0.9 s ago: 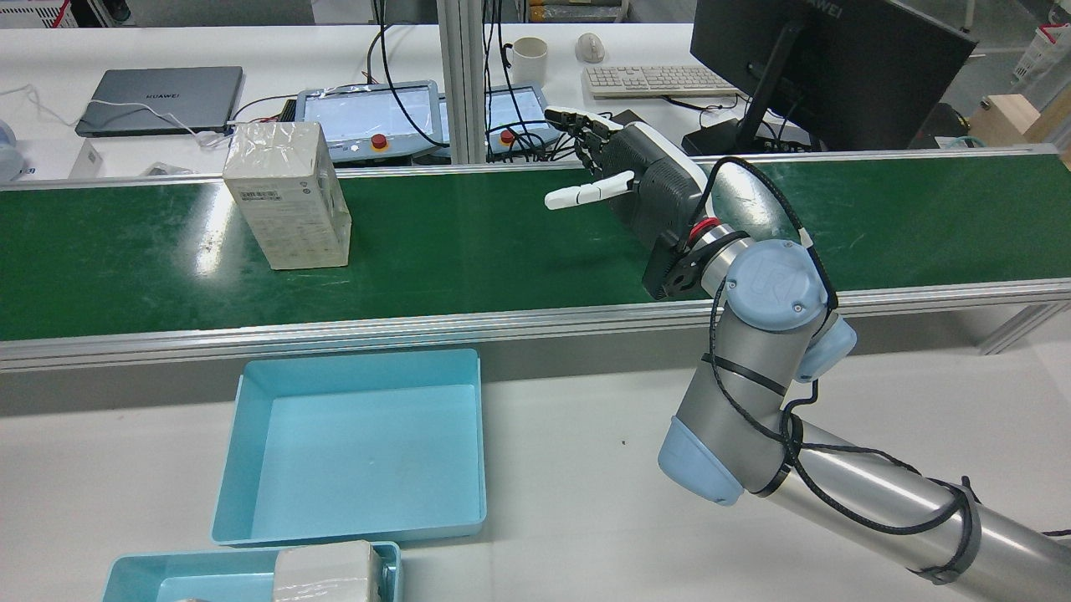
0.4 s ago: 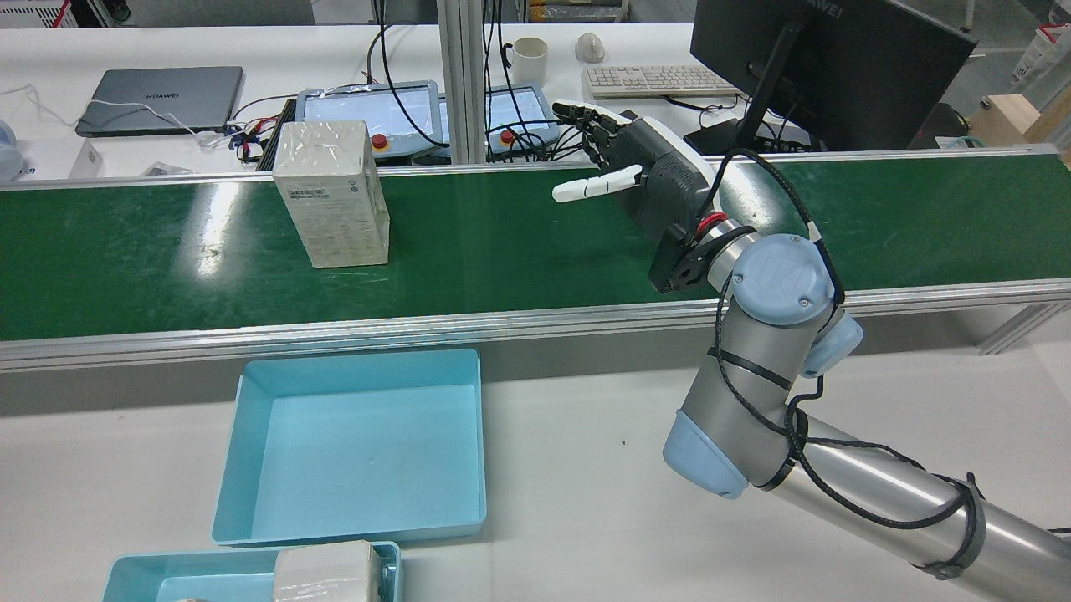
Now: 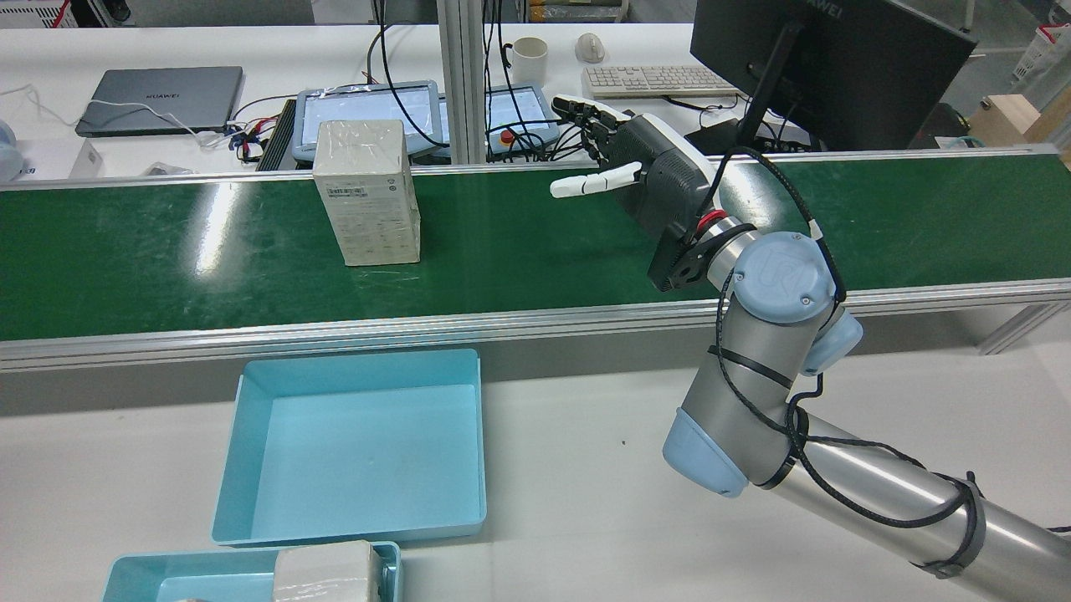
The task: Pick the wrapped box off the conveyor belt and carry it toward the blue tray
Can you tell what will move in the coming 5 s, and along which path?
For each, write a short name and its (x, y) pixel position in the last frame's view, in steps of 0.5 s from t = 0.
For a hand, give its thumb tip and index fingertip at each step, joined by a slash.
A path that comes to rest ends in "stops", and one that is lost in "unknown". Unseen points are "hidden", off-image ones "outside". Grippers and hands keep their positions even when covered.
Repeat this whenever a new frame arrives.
plastic-wrapped white box: (366, 191) (410, 189) (454, 188) (499, 186) (542, 184) (572, 183) (587, 171) (529, 143) (399, 204) (289, 297) (254, 358)
five-fingered robot hand: (552, 189)/(556, 97) (549, 217)/(548, 114) (550, 229)/(548, 120) (550, 223)/(548, 123) (554, 217)/(551, 126) (556, 215)/(557, 129) (563, 204)/(564, 122) (507, 185)/(503, 98) (379, 258)/(372, 161) (271, 361)/(261, 256) (238, 427)/(227, 319)

